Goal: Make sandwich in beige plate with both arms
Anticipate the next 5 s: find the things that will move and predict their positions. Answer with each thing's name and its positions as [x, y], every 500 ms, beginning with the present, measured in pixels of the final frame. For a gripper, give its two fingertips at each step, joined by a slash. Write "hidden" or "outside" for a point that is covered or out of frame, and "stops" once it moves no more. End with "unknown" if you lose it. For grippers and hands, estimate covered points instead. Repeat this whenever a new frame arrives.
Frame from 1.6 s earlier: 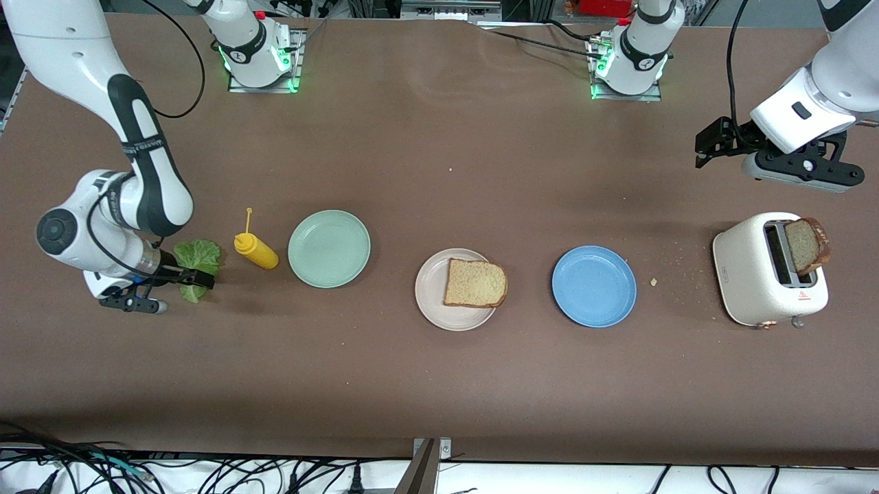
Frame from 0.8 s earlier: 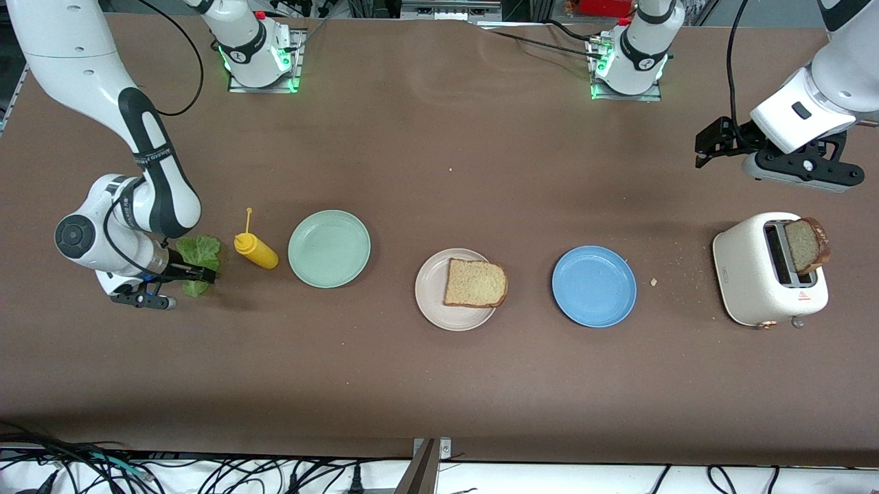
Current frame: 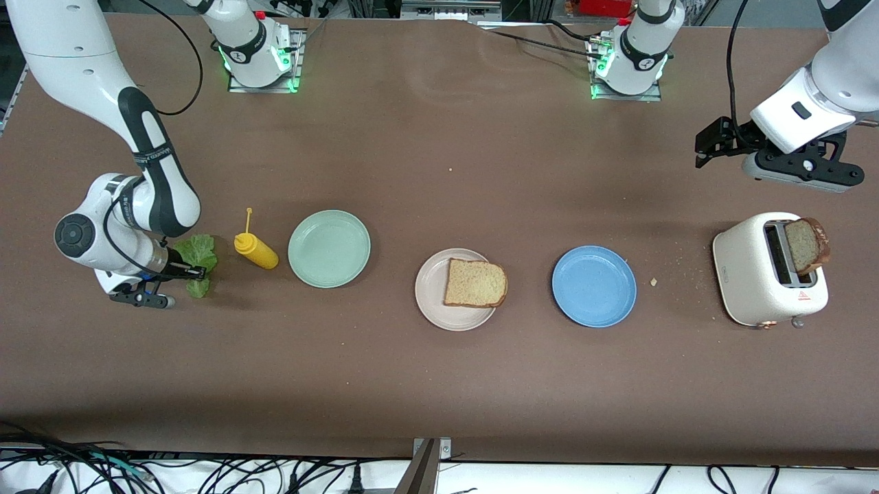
green lettuce leaf: [195, 263] [192, 265] [189, 267] [181, 268] [166, 265] [173, 265] [190, 261] [216, 254] [267, 249] [331, 244] [385, 248]
robot's right gripper: [196, 277]/[197, 277] [195, 277]/[196, 277] [189, 279]/[191, 279] [174, 276]/[175, 277] [157, 273]/[158, 273] [156, 271]/[158, 271] [179, 267]/[180, 267] [193, 261]/[195, 261] [252, 248]/[253, 248] [319, 239]/[321, 238] [380, 246]/[381, 245]

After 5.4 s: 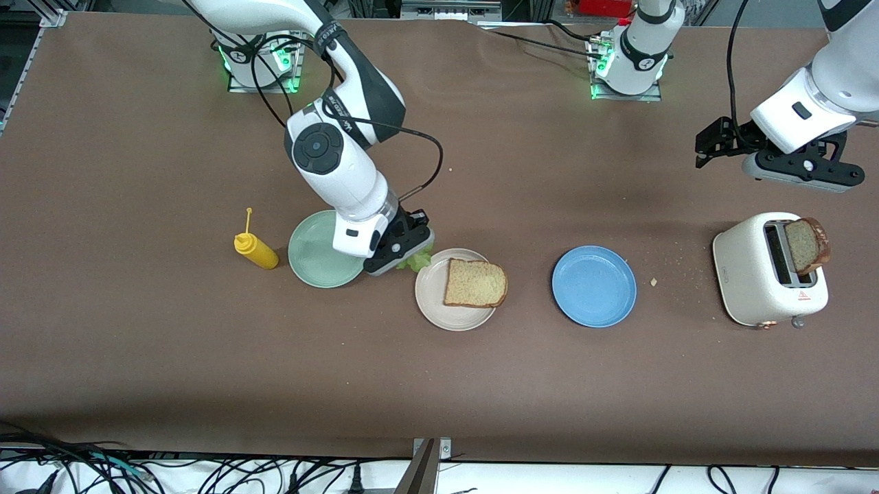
green lettuce leaf: [416, 255] [436, 269] [449, 274] [460, 280] stops
bread slice with brown crust: [806, 246] [806, 246] [806, 246] [806, 246] [806, 246] [806, 246] [806, 246] [806, 246] [806, 246] [800, 245] [786, 243]
robot's left gripper: [700, 163]/[754, 174] [700, 163]/[755, 174] [700, 163]/[755, 174] [700, 163]/[755, 174] [700, 163]/[755, 174] [728, 168]/[785, 175] [794, 198]/[847, 195] [808, 246]/[855, 244] [794, 245]/[836, 244] [805, 240]/[812, 240] [836, 229]/[840, 229]
robot's right gripper: [410, 251]/[411, 250] [430, 271]/[432, 270] [446, 281]/[447, 280] [455, 279]/[456, 278] [448, 285]/[464, 276] [427, 290]/[462, 269] [356, 280]/[393, 264] [269, 265]/[309, 253] [193, 253]/[237, 248] [138, 227]/[187, 232] [85, 202]/[140, 207]

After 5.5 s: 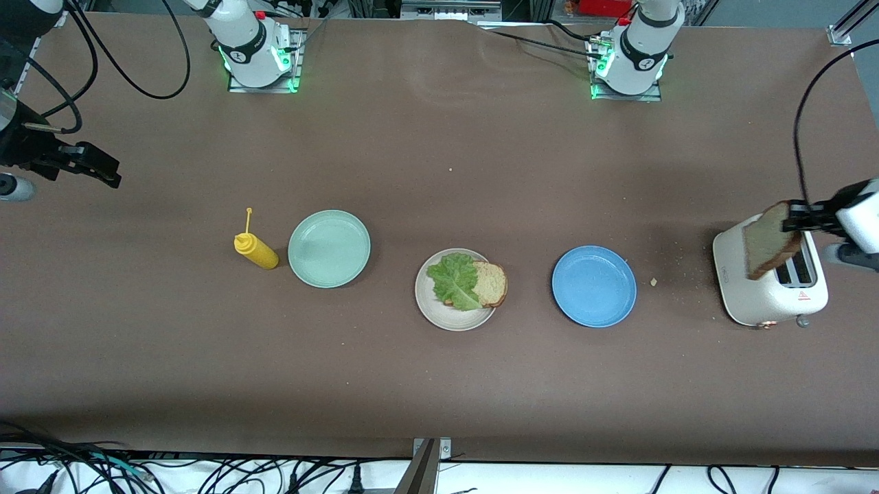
bread slice with brown crust: [772, 240] [637, 237] [562, 254] [492, 275] [461, 286] stops
robot's left gripper: [785, 226]/[789, 226] [654, 225]/[657, 227] [574, 228]/[576, 229] [510, 269]/[512, 270] [473, 280]/[475, 281] [474, 277]/[477, 279] [500, 281]/[516, 294] [543, 275]/[565, 297] [621, 252]/[655, 274] [694, 202]/[749, 217] [720, 165]/[779, 176]

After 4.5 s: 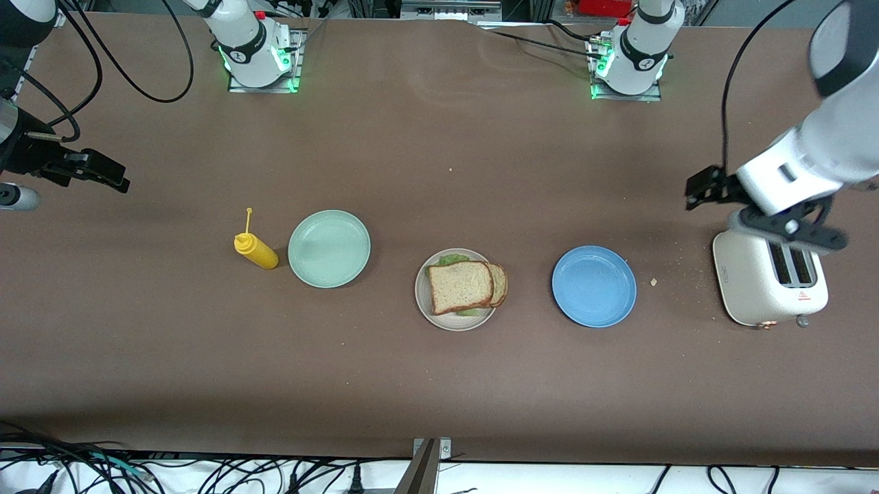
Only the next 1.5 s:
robot's left gripper: [687, 206]/[741, 222] [720, 167]/[778, 178] [727, 162]/[784, 172] [725, 161]/[781, 170]

